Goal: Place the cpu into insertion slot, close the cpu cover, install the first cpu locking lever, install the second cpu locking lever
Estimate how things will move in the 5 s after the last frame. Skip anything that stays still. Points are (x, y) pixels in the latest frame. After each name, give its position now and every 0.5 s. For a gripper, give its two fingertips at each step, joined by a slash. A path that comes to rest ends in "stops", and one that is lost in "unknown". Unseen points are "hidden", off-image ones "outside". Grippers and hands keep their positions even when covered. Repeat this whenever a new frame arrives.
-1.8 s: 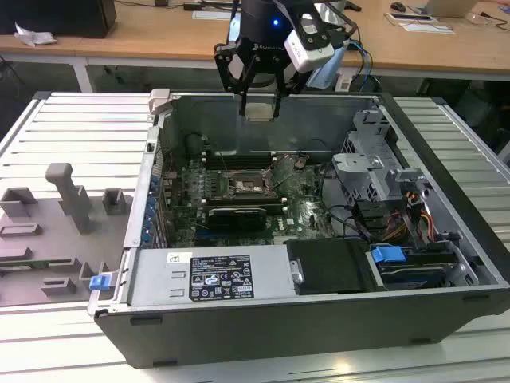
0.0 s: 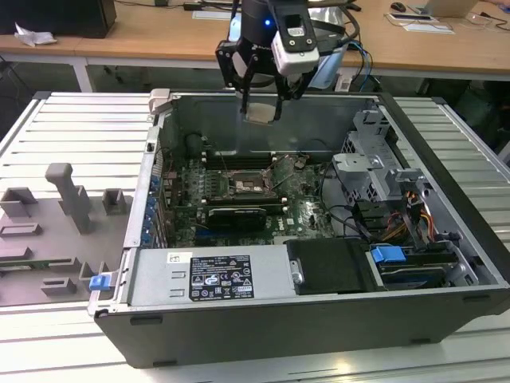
gripper: (275, 119)/(248, 114) (276, 120)/(249, 114) (276, 121)/(250, 113) (277, 122)/(251, 113) (277, 123)/(252, 113) (277, 124)/(254, 113) (277, 125)/(255, 114) (277, 126)/(256, 114) (277, 127)/(258, 114) stops

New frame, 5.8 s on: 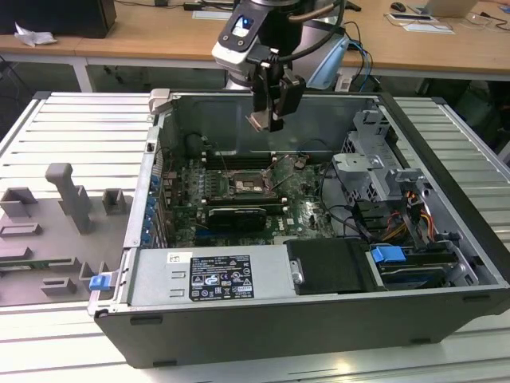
square silver CPU: (265, 120) (265, 121) (265, 122) (265, 122) (265, 123) (265, 123) (265, 124) (265, 126) (264, 131) (263, 134) (262, 137)
gripper: (274, 131)/(261, 115) (273, 132)/(261, 116) (271, 133)/(261, 116) (270, 134)/(262, 117) (268, 135)/(264, 117) (267, 135)/(265, 118) (267, 136)/(265, 119) (266, 139)/(265, 121) (265, 143)/(264, 125) (265, 146)/(263, 128) (264, 149)/(262, 132)

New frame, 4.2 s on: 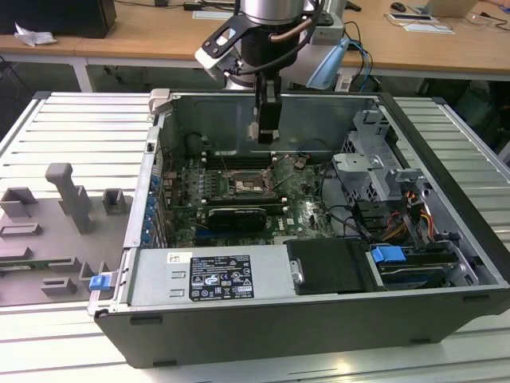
square silver CPU: (264, 132) (263, 135) (262, 138) (261, 140) (261, 143) (260, 145) (259, 149) (259, 153) (258, 156) (256, 160) (254, 164)
gripper: (265, 144)/(263, 127) (264, 147)/(263, 130) (263, 151)/(262, 133) (263, 152)/(262, 135) (263, 155)/(261, 137) (262, 157)/(260, 139) (262, 160)/(259, 143) (262, 163)/(259, 146) (261, 167)/(258, 150) (256, 173)/(252, 156) (254, 177)/(251, 160)

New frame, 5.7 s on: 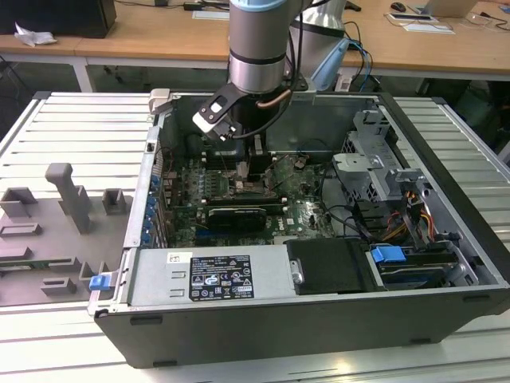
square silver CPU: (251, 170) (251, 172) (250, 175) (250, 177) (249, 179) stops
gripper: (254, 181)/(251, 164) (253, 184)/(250, 167) (252, 186)/(250, 169) (251, 187)/(249, 170) (251, 189)/(249, 172) (250, 189)/(248, 172) (250, 190)/(248, 173) stops

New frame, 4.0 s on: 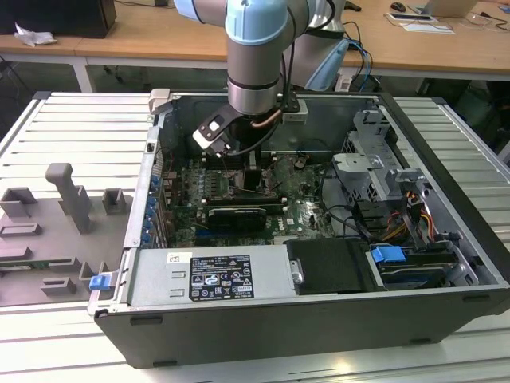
gripper: (250, 192)/(249, 176) (250, 193)/(249, 176) (250, 193)/(249, 176) (251, 194)/(249, 174) (251, 194)/(249, 172) (251, 188)/(249, 174) (250, 182)/(250, 179) stops

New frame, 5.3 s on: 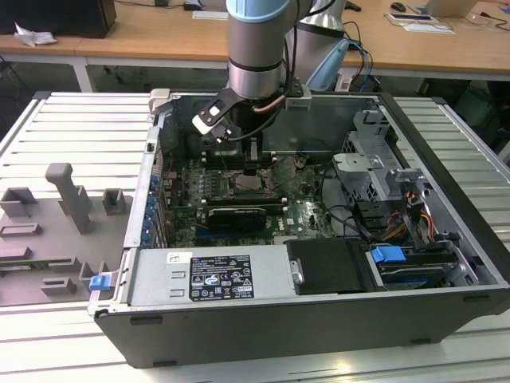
gripper: (250, 176)/(250, 176) (251, 172)/(251, 172) (251, 169)/(251, 169) (254, 169)/(254, 169) (254, 168)/(254, 167) (255, 161)/(255, 161) (258, 161)/(258, 161) (262, 161)/(262, 161) (267, 161)/(267, 161) (273, 161)/(273, 160) (277, 161)/(277, 161)

